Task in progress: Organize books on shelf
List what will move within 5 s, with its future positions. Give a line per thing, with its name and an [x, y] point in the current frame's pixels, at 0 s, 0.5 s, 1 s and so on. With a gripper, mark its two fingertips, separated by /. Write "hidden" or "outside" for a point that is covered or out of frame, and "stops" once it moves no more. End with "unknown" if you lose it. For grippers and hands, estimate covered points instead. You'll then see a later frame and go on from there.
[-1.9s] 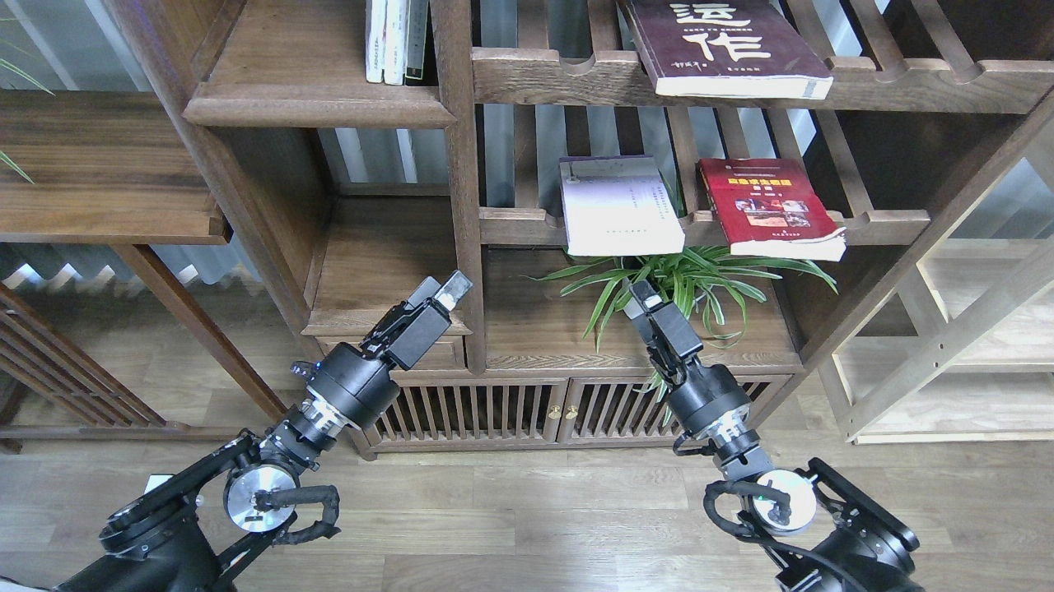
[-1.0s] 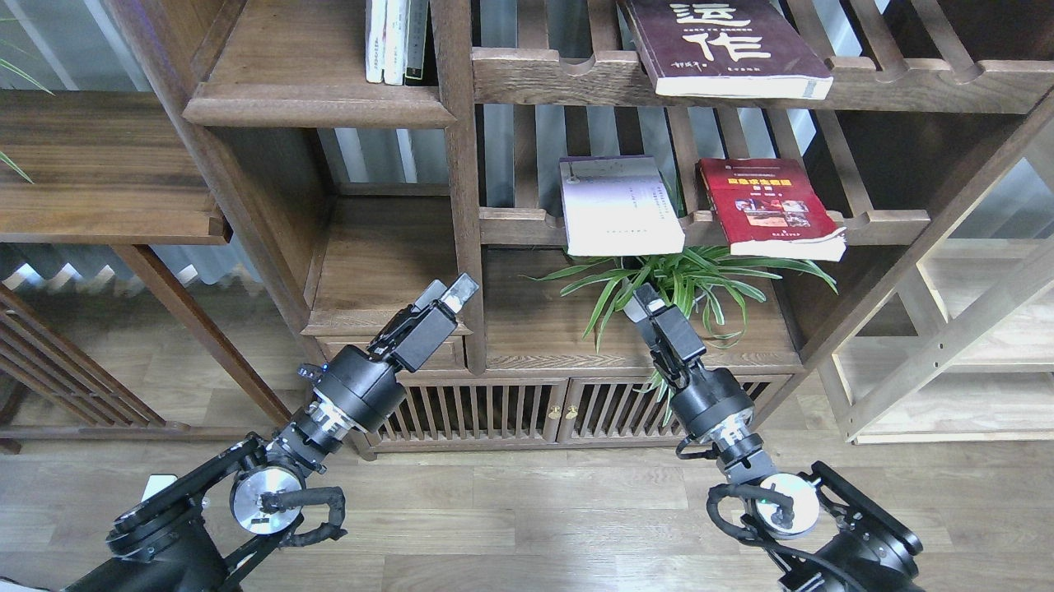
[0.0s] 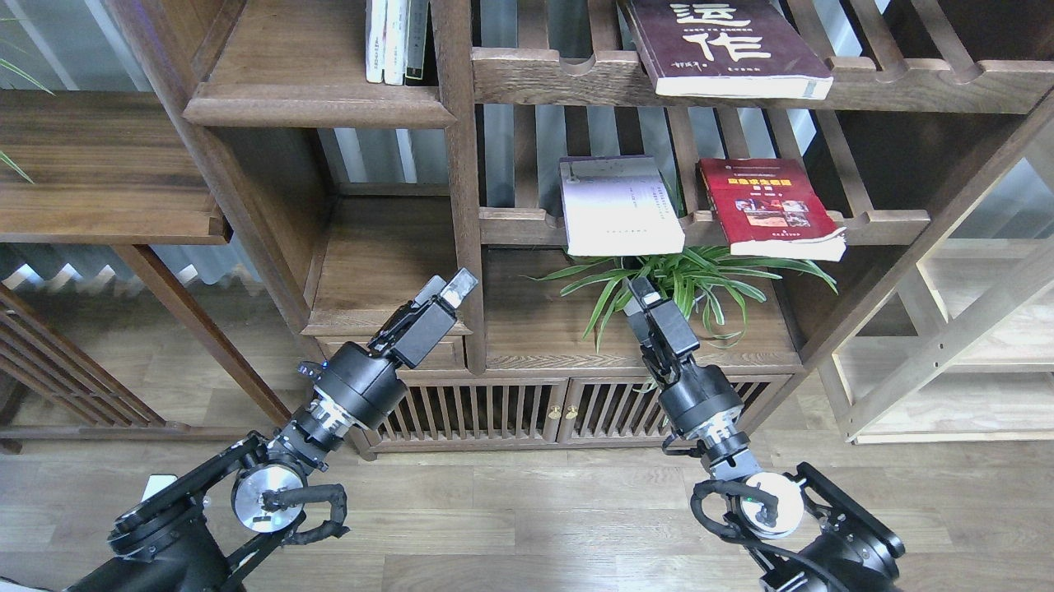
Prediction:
white book: [621, 206] [621, 206] [621, 206] [621, 206] [621, 206] [621, 206] [621, 206] [620, 204] [618, 201] [604, 202] [583, 206]
robot's left gripper: [437, 251]/[493, 310] [434, 256]/[489, 314] [417, 259]/[470, 317] [412, 277]/[463, 334] [407, 283]/[458, 340] [404, 292]/[454, 348] [397, 293]/[448, 348] [395, 293]/[447, 348] [395, 293]/[446, 348] [362, 288]/[419, 334] [356, 296]/[414, 339]
robot's right gripper: [667, 288]/[604, 317] [667, 290]/[604, 319] [661, 245]/[598, 265] [680, 256]/[619, 269] [683, 241]/[624, 255] [676, 234]/[623, 247] [673, 227]/[620, 242] [653, 223]/[615, 235] [640, 225]/[637, 226] [628, 230]/[625, 230] [606, 239]/[603, 239]

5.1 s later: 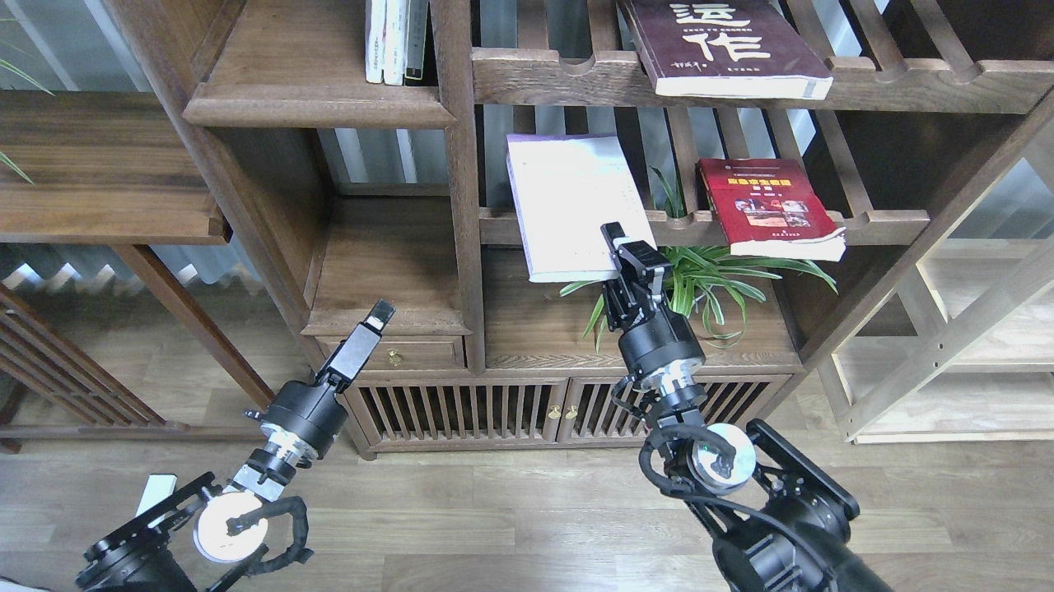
white book: [580, 207] [558, 229] [546, 271] [504, 324] [476, 335] [468, 344] [466, 342] [465, 342] [443, 348] [387, 305] [291, 209]
robot's left gripper: [356, 297]/[415, 341] [415, 316]/[466, 367] [422, 295]/[475, 346] [403, 289]/[454, 340] [439, 320]/[480, 368] [456, 328]/[481, 360] [469, 353]/[473, 358] [468, 357]/[469, 358] [451, 357]/[454, 360] [394, 327]/[394, 327] [295, 211]/[295, 211]
robot's right gripper: [603, 238]/[600, 238] [589, 267]/[586, 268] [580, 296]/[577, 297] [540, 348]/[537, 349] [514, 356]/[511, 357] [506, 363]/[503, 365] [505, 362]/[502, 365] [527, 353]/[476, 389] [536, 350]/[475, 395] [559, 350]/[500, 391] [552, 355]/[496, 401]

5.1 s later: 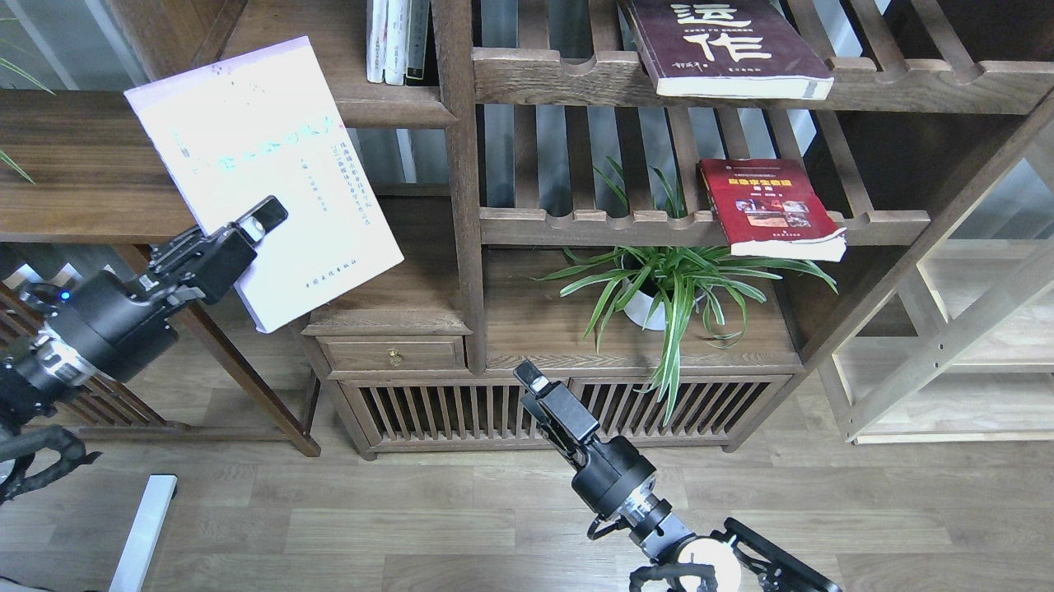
white book: [267, 184] [234, 110] [198, 17] [199, 3] [211, 3] [224, 3] [257, 5] [277, 7] [303, 13] [326, 21] [335, 21]
robot's left gripper: [287, 205]/[287, 205] [233, 122]/[233, 122] outside outside outside outside outside outside outside outside outside

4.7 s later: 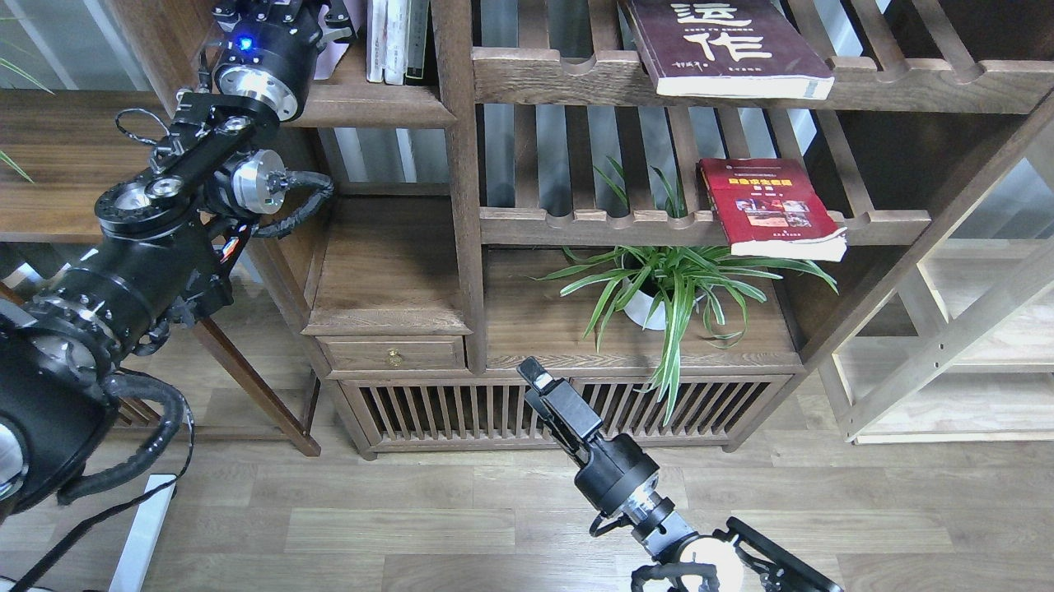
white book: [329, 21] [341, 20] [341, 23] [334, 21] [313, 20] [303, 20] [292, 21] stops
robot's left gripper: outside outside outside outside outside outside outside outside outside/[347, 36] [382, 140]/[461, 212] [409, 222]/[479, 292]
robot's right gripper: [556, 354]/[499, 399] [557, 359]/[501, 404] [557, 359]/[501, 405] [558, 360]/[502, 406] [558, 370]/[503, 416] [662, 284]/[596, 309] [738, 250]/[666, 262] [734, 251]/[666, 258] [757, 257]/[691, 260] [782, 246]/[721, 244] [801, 240]/[763, 238]

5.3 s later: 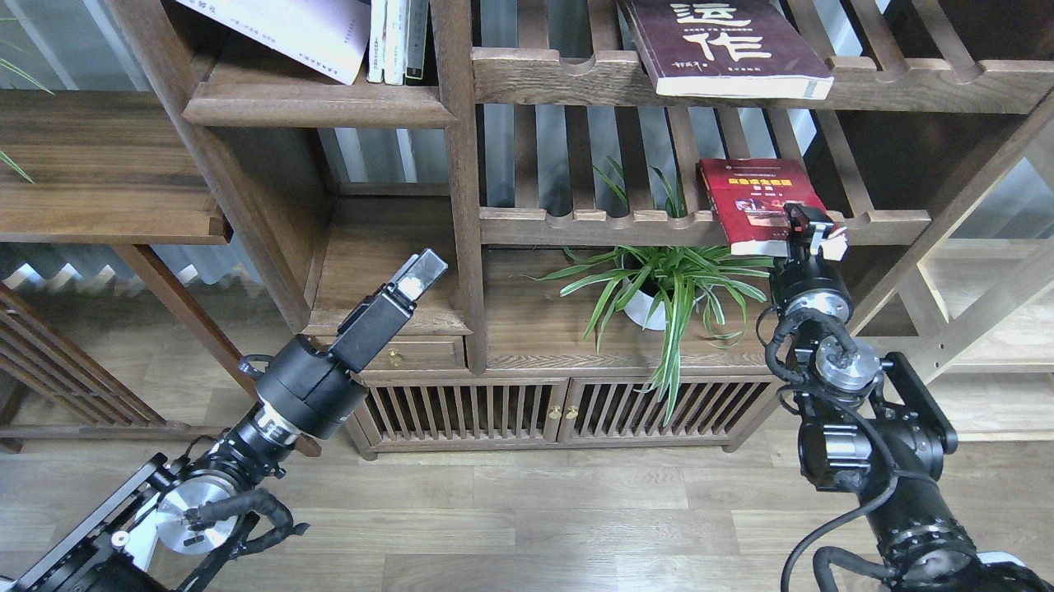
red book: [771, 207] [774, 199] [810, 204] [722, 268] [627, 286] [532, 316] [489, 331] [469, 335] [465, 328] [464, 322] [460, 314]
robot's left gripper: [409, 225]/[478, 295] [395, 229]/[463, 296] [377, 234]/[446, 293] [409, 290]/[463, 355] [393, 302]/[447, 362] [383, 317]/[435, 375] [405, 326]/[456, 386] [427, 304]/[481, 364] [436, 304]/[476, 346] [469, 308]/[473, 312] [463, 307]/[464, 308]
robot's right gripper: [794, 235]/[766, 233] [778, 231]/[775, 231] [805, 259]/[803, 259] [723, 305]/[721, 305] [611, 326]/[609, 327] [553, 345]/[551, 346] [519, 364]/[517, 365] [505, 361]/[502, 362] [502, 358]/[500, 360] [501, 356]/[499, 357] [514, 348]/[486, 366]

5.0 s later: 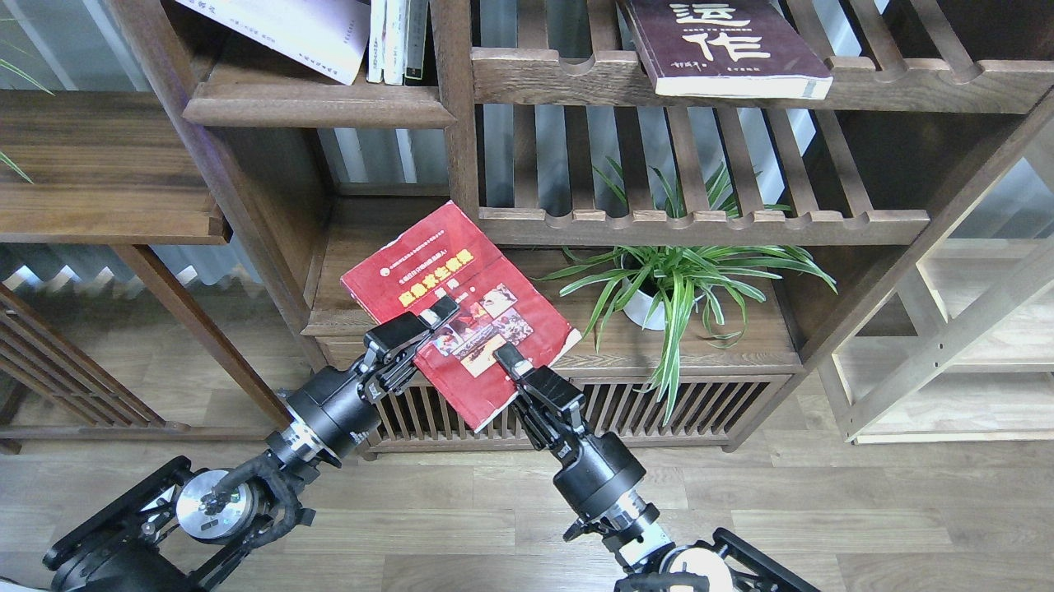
red book: [459, 314] [410, 296] [359, 284] [240, 183] [182, 53] [228, 6] [277, 3] [303, 2] [324, 8] [329, 16] [296, 13]
robot's left gripper: [463, 307]/[464, 308] [449, 306]/[451, 308] [373, 291]/[374, 293] [227, 158]/[228, 158] outside outside outside outside outside outside outside
robot's right gripper: [515, 348]/[485, 367] [531, 343]/[477, 378] [587, 327]/[530, 356] [579, 325]/[523, 356] [562, 330]/[507, 366] [562, 331]/[507, 366] [565, 327]/[510, 362] stops

